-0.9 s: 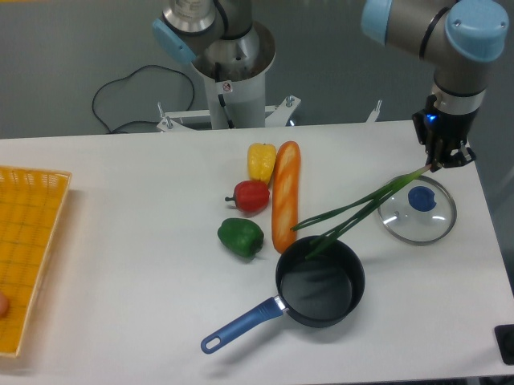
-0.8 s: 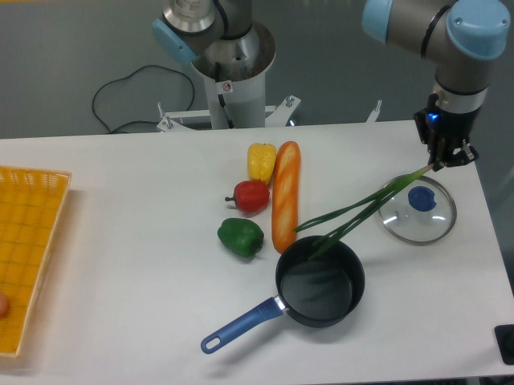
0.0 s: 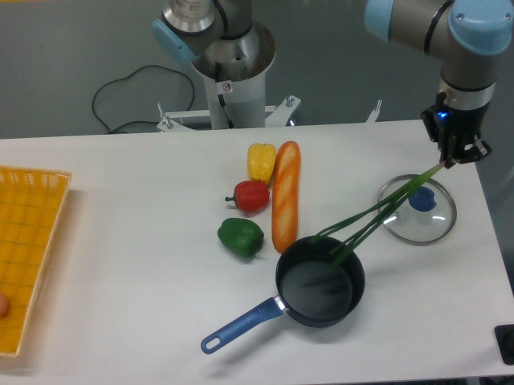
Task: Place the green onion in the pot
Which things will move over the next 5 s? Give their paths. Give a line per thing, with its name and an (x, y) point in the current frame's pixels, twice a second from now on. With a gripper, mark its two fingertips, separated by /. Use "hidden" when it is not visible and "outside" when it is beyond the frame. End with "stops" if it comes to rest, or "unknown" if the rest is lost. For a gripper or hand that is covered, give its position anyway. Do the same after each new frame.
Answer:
green onion: (383, 209) (383, 222) (378, 235) (368, 246) (358, 257) (353, 263) (349, 267) (349, 268) stops
gripper: (449, 164)/(445, 161) (458, 172)/(454, 169) (438, 192)/(434, 189) (429, 200)/(425, 196) (417, 212)/(414, 208) (412, 218)/(408, 214) (406, 226)/(402, 222) (406, 226)/(402, 222) (407, 228)/(399, 221) (407, 228)/(399, 221) (411, 231)/(396, 217)

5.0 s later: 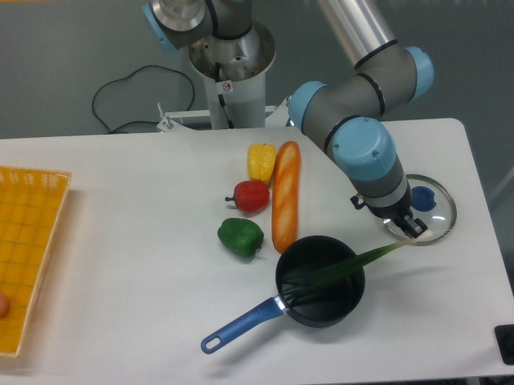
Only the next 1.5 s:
gripper: (411, 231)/(396, 217) (419, 231)/(386, 201) (421, 214)/(386, 187) (420, 212)/(383, 186)

